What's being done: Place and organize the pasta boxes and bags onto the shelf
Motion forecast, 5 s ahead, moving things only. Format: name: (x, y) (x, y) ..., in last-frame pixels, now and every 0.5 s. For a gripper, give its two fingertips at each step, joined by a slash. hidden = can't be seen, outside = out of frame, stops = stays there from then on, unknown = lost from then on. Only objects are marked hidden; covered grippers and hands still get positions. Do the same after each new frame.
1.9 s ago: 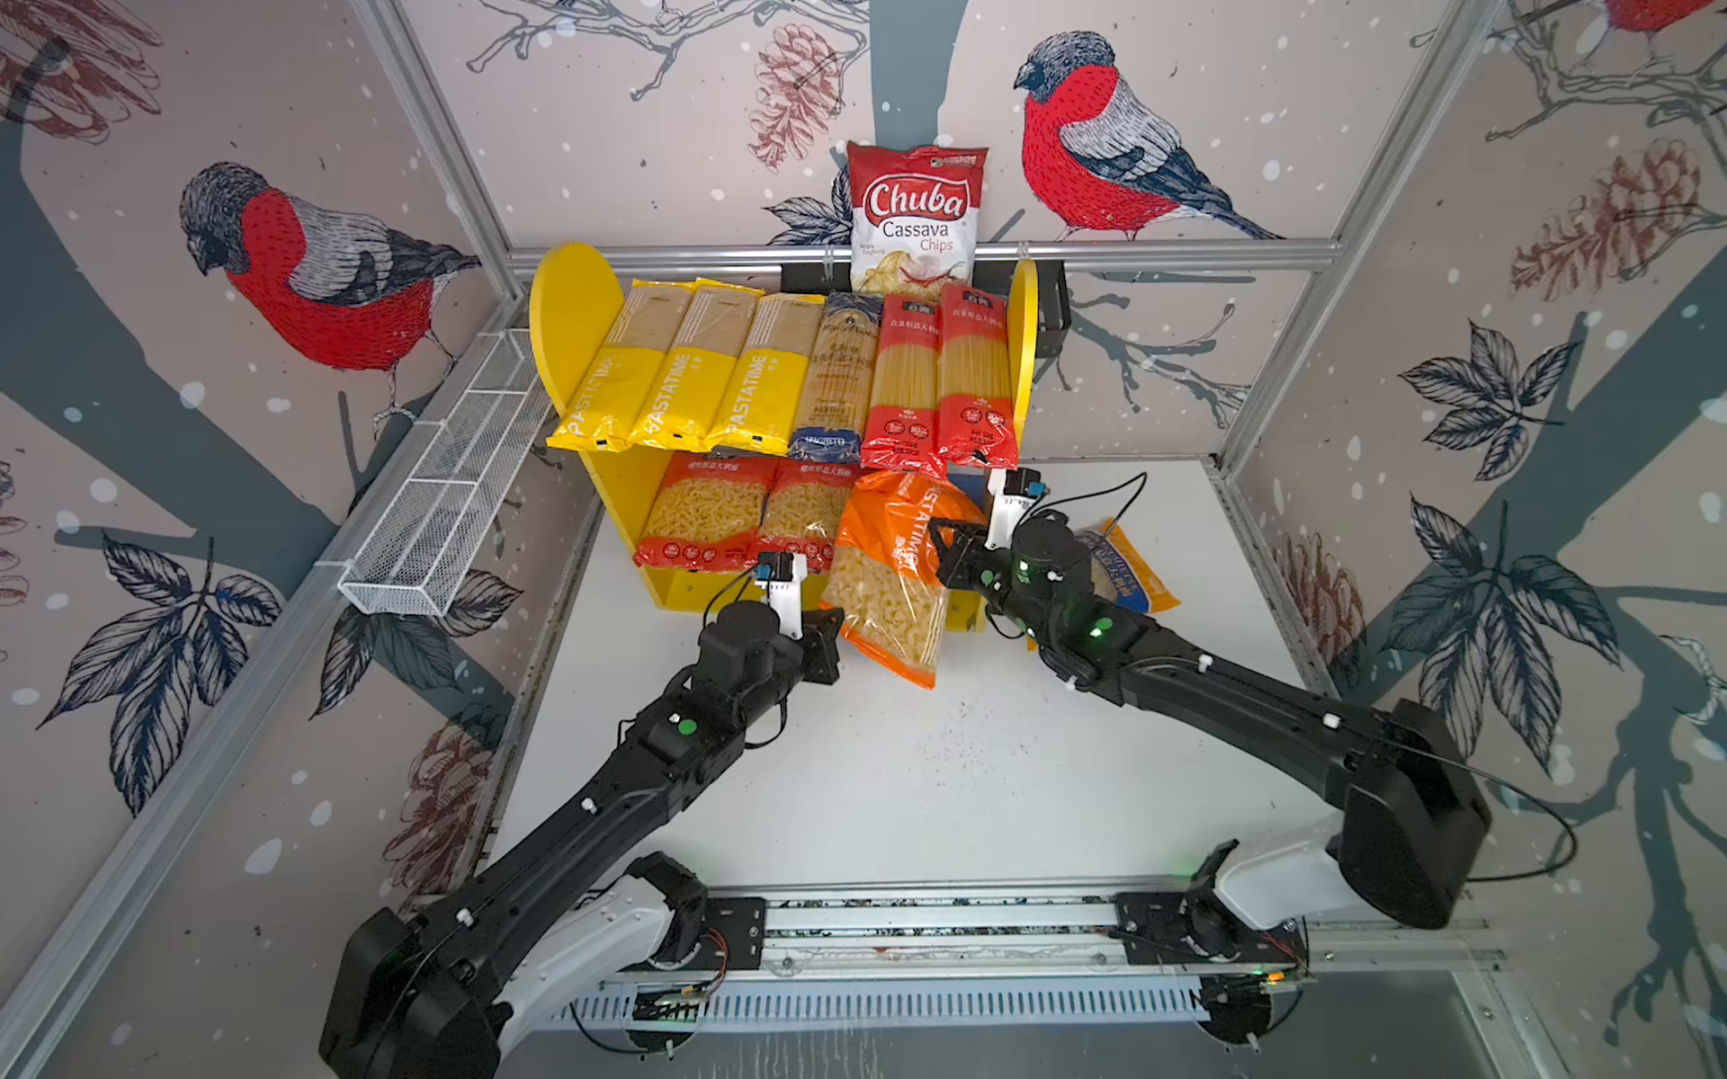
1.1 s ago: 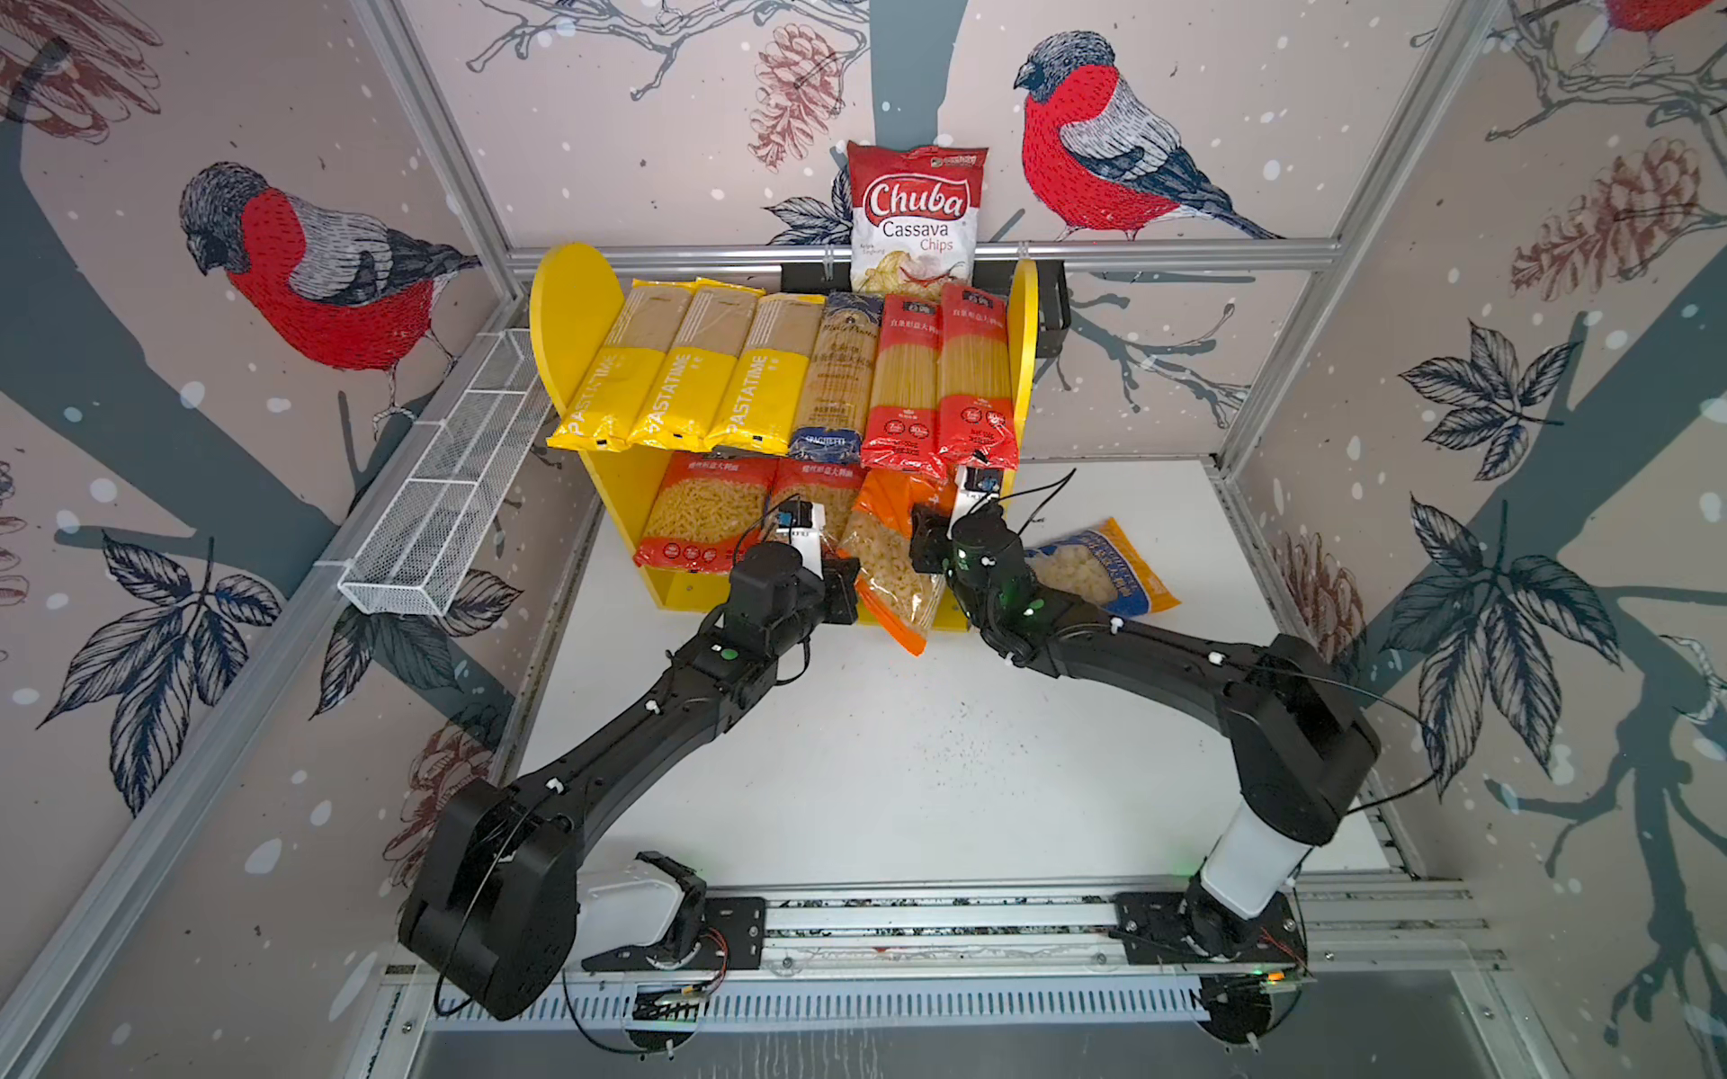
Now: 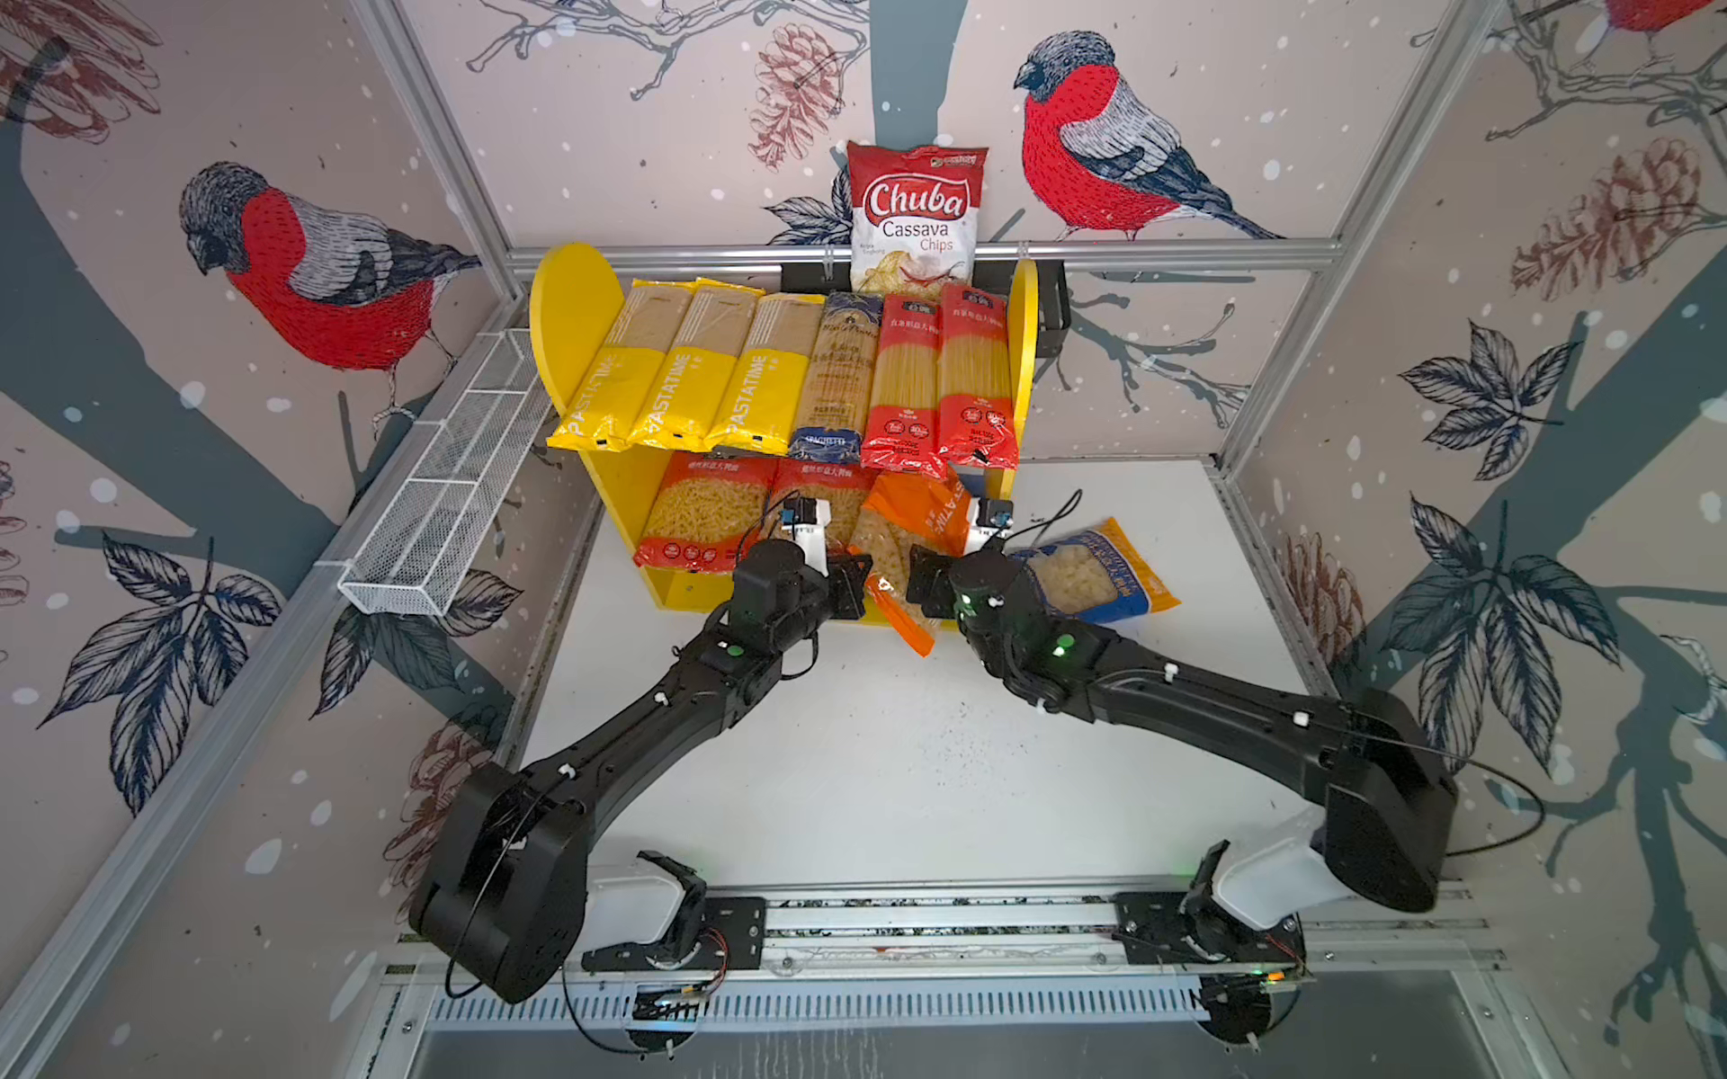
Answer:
orange pasta bag: (909, 550) (916, 550) (908, 534) (915, 521) (928, 514) stops
robot's left gripper: (870, 559)/(871, 559) (875, 561)/(875, 561) (869, 557)/(870, 556) (870, 570)/(871, 569) (902, 570)/(903, 569) (894, 565)/(895, 565) (901, 569)/(901, 569) (882, 562)/(904, 563) (871, 623)/(903, 630) (896, 634)/(928, 643) (895, 637)/(926, 645)
robot's right gripper: (913, 550)/(969, 555) (939, 630)/(972, 650) (925, 611)/(931, 620) (937, 559)/(942, 562) (957, 567)/(975, 579) (956, 572)/(959, 574) (983, 589)/(989, 594) (1060, 597)/(1076, 613) (1076, 622)/(1098, 655) (1065, 615)/(1079, 651) (1059, 621)/(1065, 639)

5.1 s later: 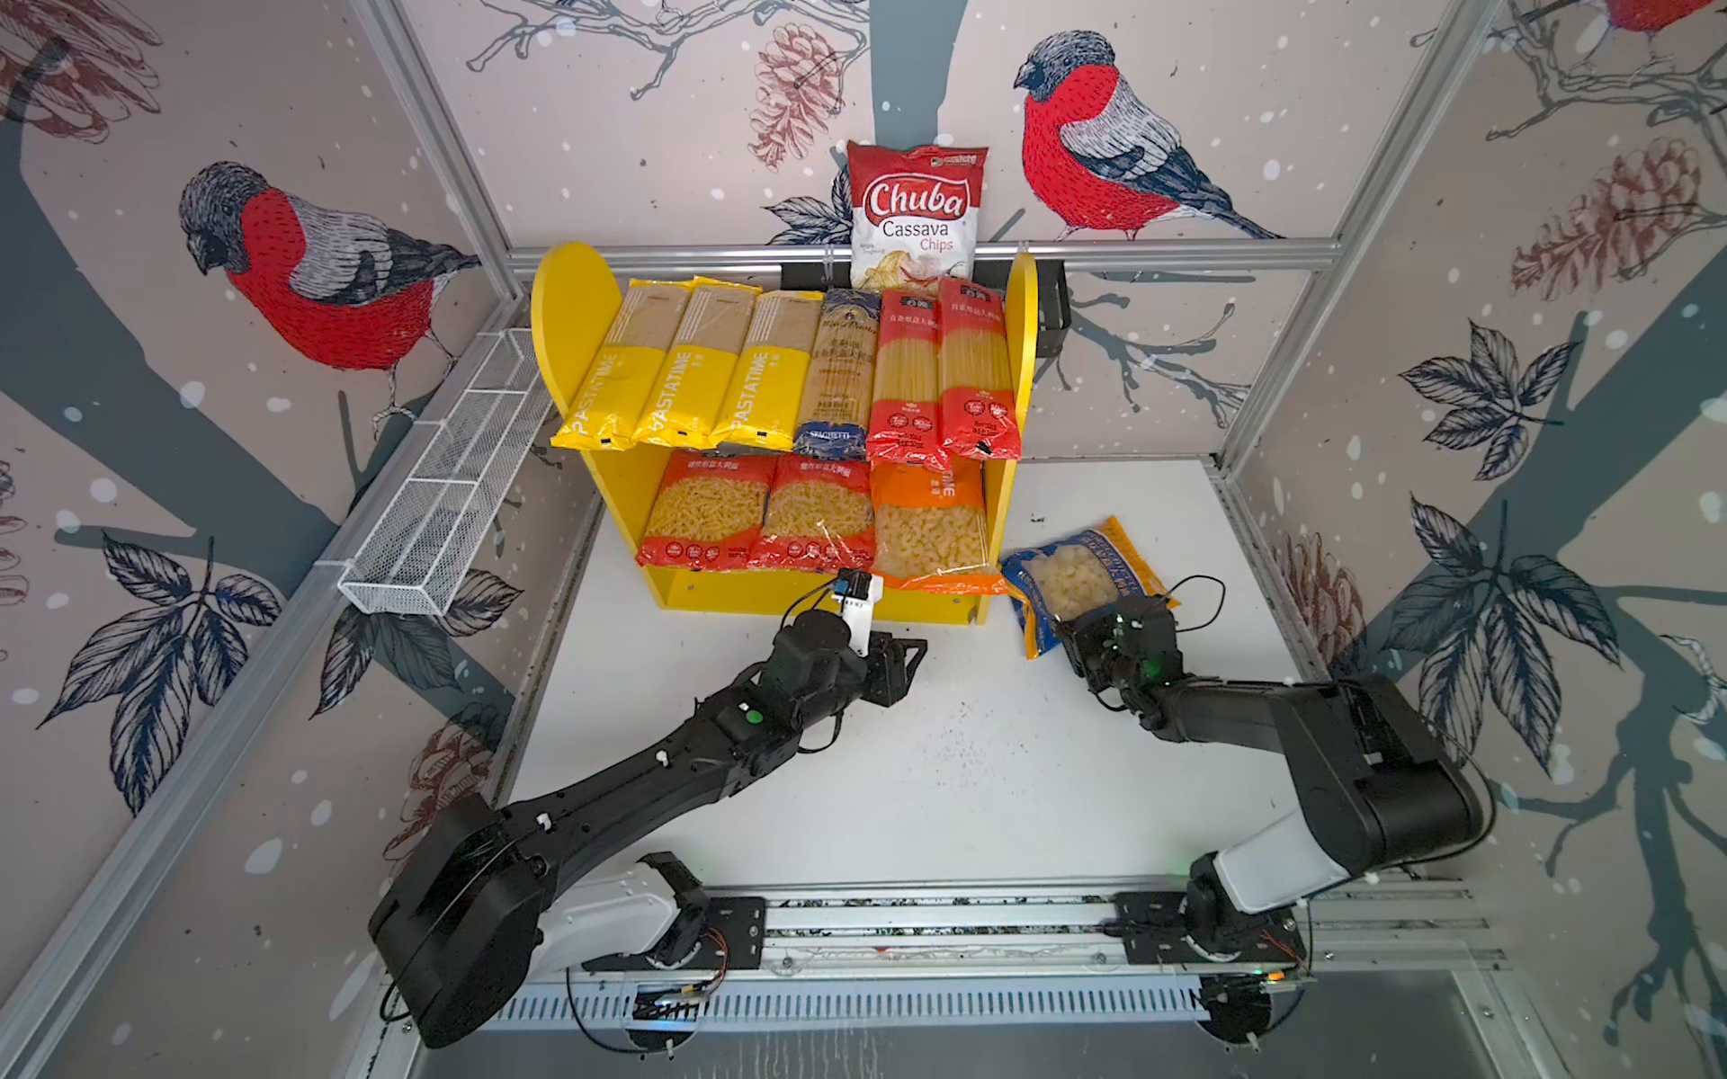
blue and orange pasta bag: (1079, 585) (1081, 622) (1051, 684) (1039, 699) (1039, 699) (1015, 704) (994, 707) (989, 707) (993, 709) (988, 715) (966, 728)
robot's left gripper: (894, 638)/(926, 646) (902, 643)/(933, 651) (907, 684)/(940, 692) (922, 696)/(954, 701) (949, 697)/(967, 699) (944, 717)/(944, 717) (911, 744)/(912, 744) (892, 715)/(922, 720) (918, 702)/(950, 707) (927, 733)/(933, 734) (911, 759)/(914, 759)
robot's right gripper: (1061, 627)/(1064, 636) (1084, 665)/(1085, 666) (1036, 760)/(1037, 761) (1057, 706)/(1081, 723) (1103, 677)/(1124, 701) (1082, 669)/(1102, 689) (1031, 651)/(1052, 667) (1064, 652)/(1097, 681) (1048, 685)/(1080, 716) (1033, 699)/(1047, 710) (1007, 702)/(1018, 710)

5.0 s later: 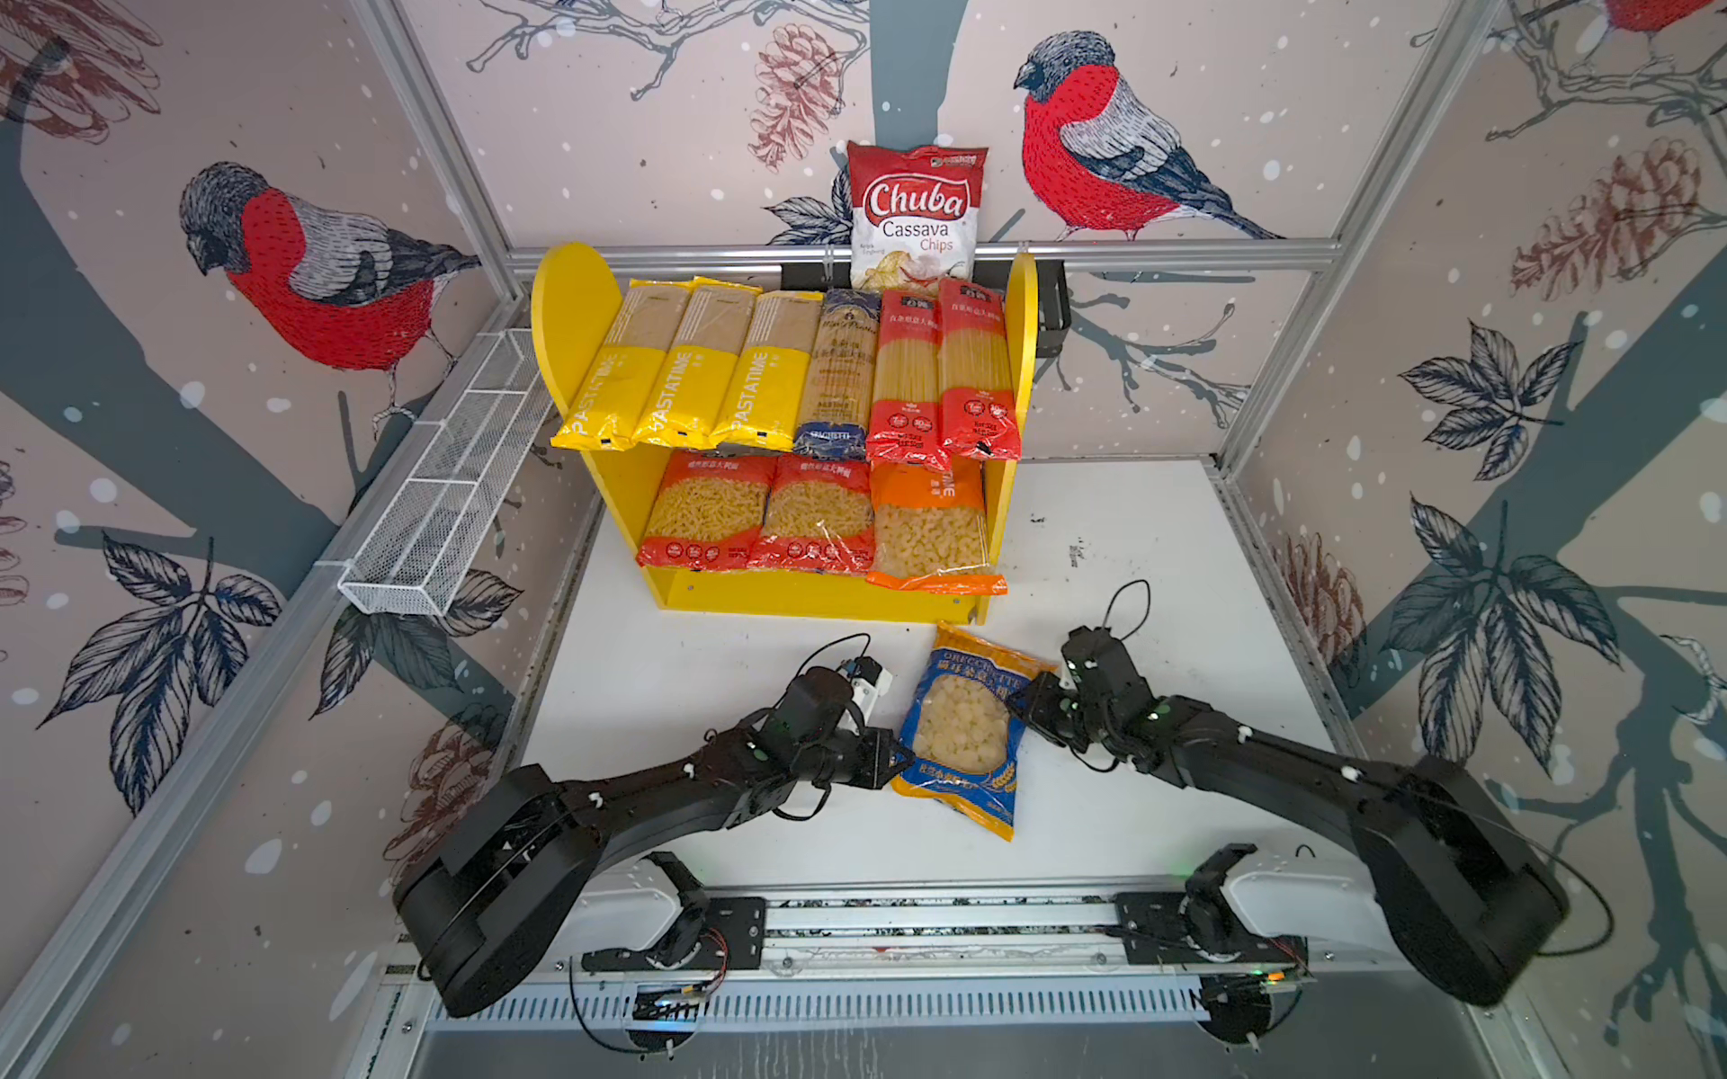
blue and orange pasta bag: (966, 728) (912, 701) (909, 701) (904, 699) (893, 693) (876, 673) (859, 658) (850, 657) (852, 654) (846, 636) (840, 621)
robot's left gripper: (911, 759)/(914, 759) (839, 713)/(874, 707) (830, 709)/(867, 701) (844, 728)/(857, 723) (844, 713)/(845, 713) (831, 689)/(832, 689) (811, 677)/(812, 677) (810, 681)/(811, 681) (816, 675)/(816, 675) (802, 636)/(804, 636) (785, 653)/(786, 653)
robot's right gripper: (1007, 702)/(1018, 710) (952, 668)/(976, 682) (960, 700)/(994, 723) (939, 699)/(954, 709) (933, 691)/(937, 693) (921, 660)/(921, 660) (899, 632)/(899, 632) (887, 628)/(898, 633) (888, 671)/(911, 683) (867, 679)/(872, 682) (857, 634)/(865, 640)

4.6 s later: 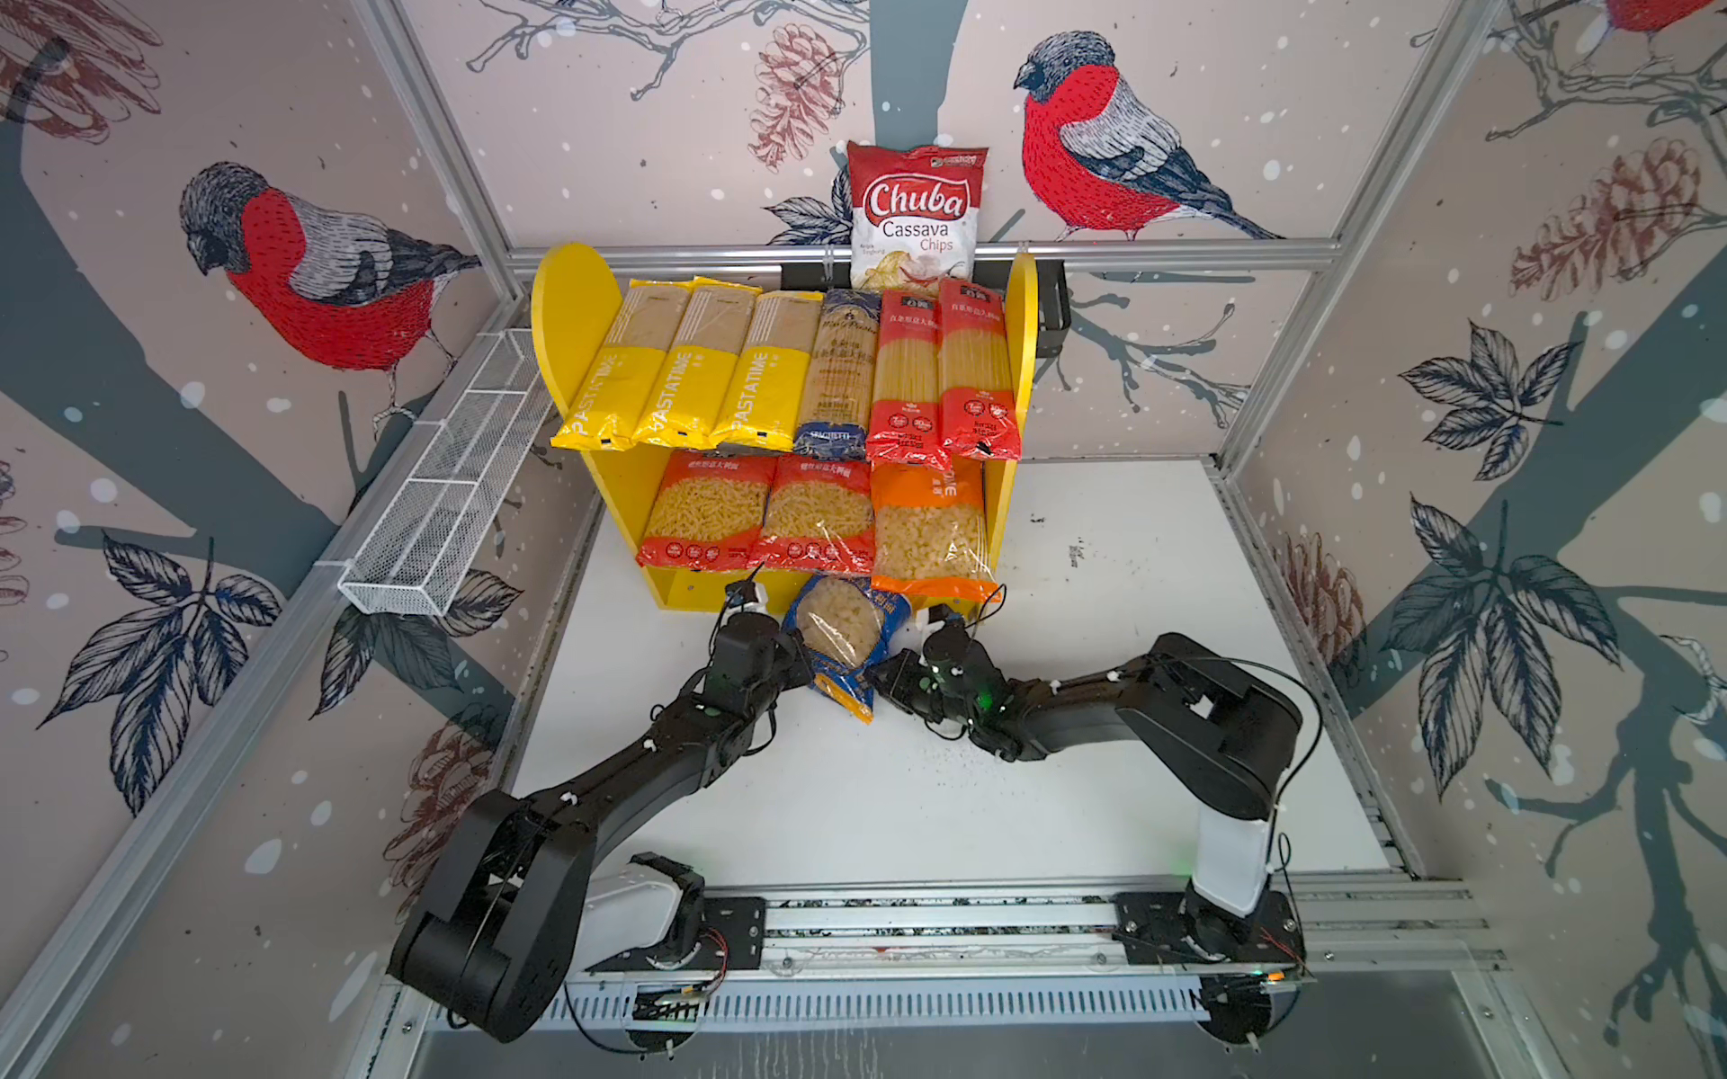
blue and orange pasta bag: (845, 631) (839, 619) (834, 606) (828, 593) (822, 587) (825, 585) (832, 583) (835, 577) (835, 570) stops
robot's left gripper: (795, 638)/(796, 638) (791, 650)/(792, 650) (811, 639)/(812, 639) (784, 622)/(789, 619) (759, 647)/(785, 629) (782, 649)/(802, 629) (791, 623)/(792, 622) (777, 604)/(778, 603) (768, 621)/(775, 612) (759, 638)/(768, 629) (756, 646)/(767, 637)
robot's right gripper: (867, 670)/(870, 673) (859, 646)/(873, 655) (863, 698)/(879, 711) (860, 642)/(862, 644) (857, 636)/(858, 637) (857, 636)/(858, 637) (869, 637)/(869, 638) (852, 619)/(853, 620) (876, 614)/(876, 614) (861, 606)/(862, 606) (864, 632)/(875, 642)

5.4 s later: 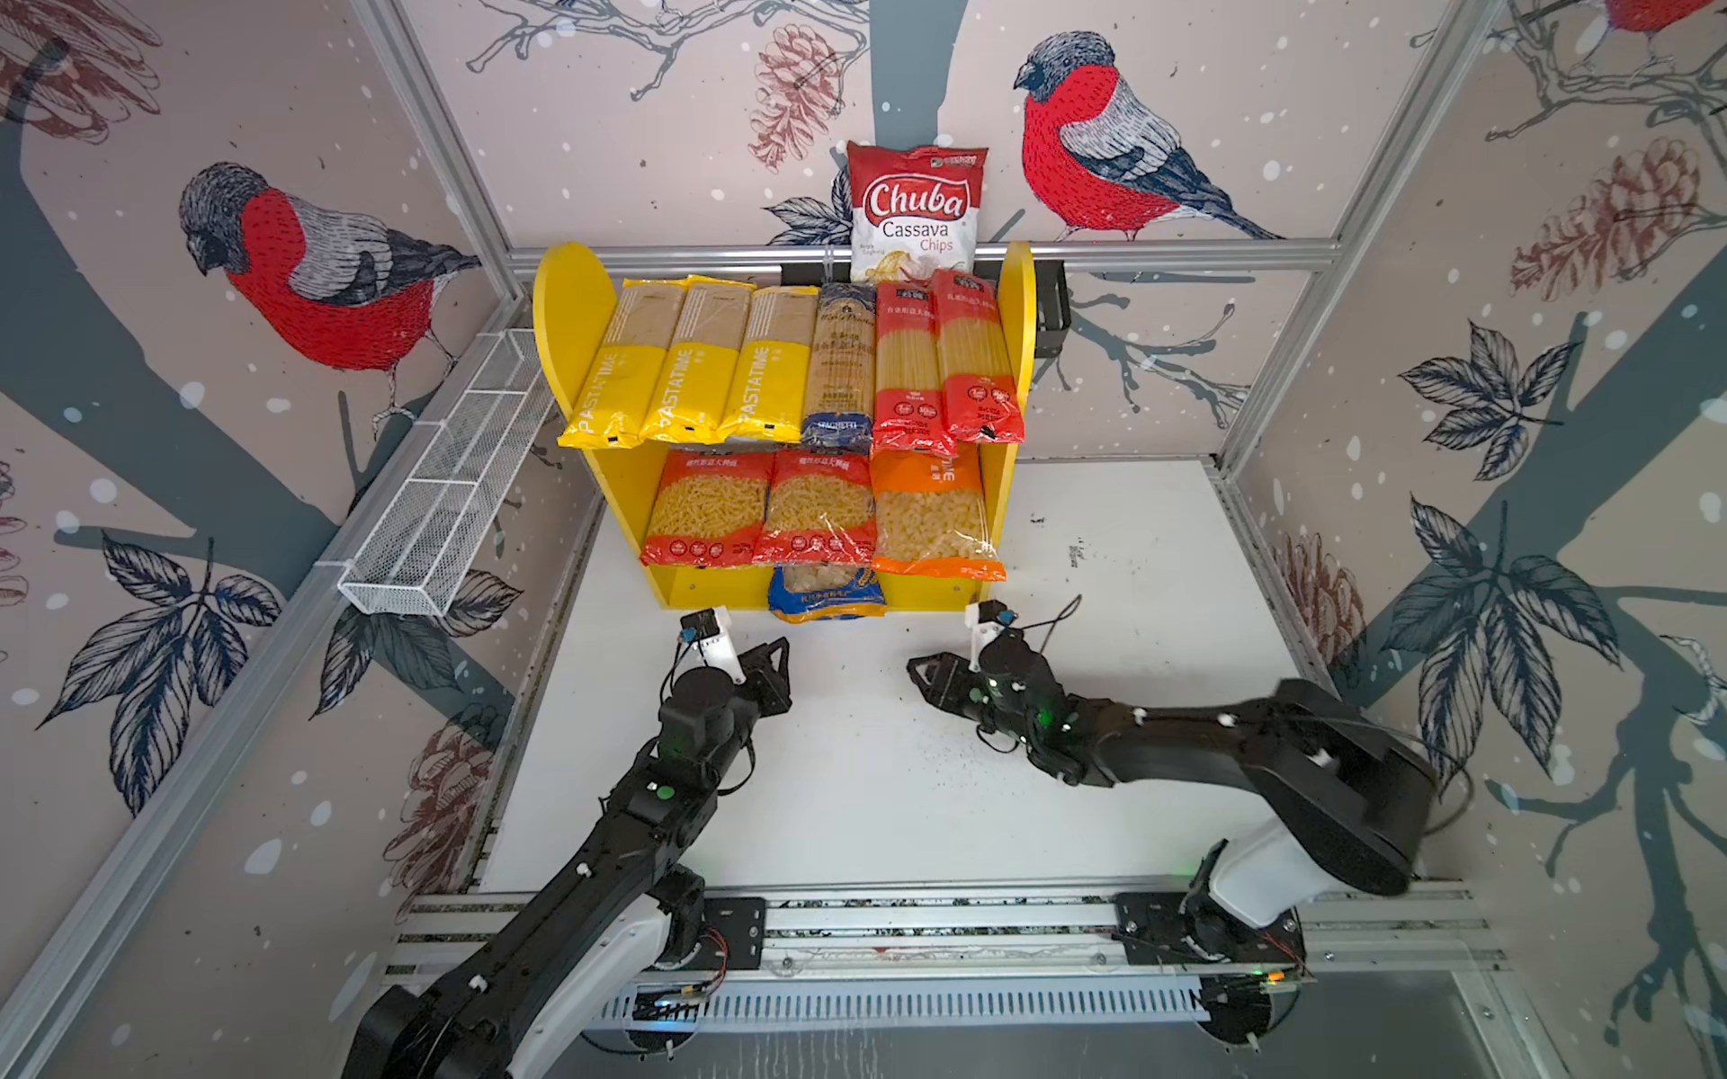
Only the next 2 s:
robot's left gripper: (768, 645)/(785, 641) (718, 631)/(752, 626) (656, 645)/(724, 627) (650, 628)/(719, 613) (643, 615)/(711, 597)
robot's right gripper: (911, 663)/(927, 669) (1117, 600)/(1170, 622) (1209, 626)/(1264, 661) (1213, 617)/(1271, 653) (1204, 606)/(1267, 642)

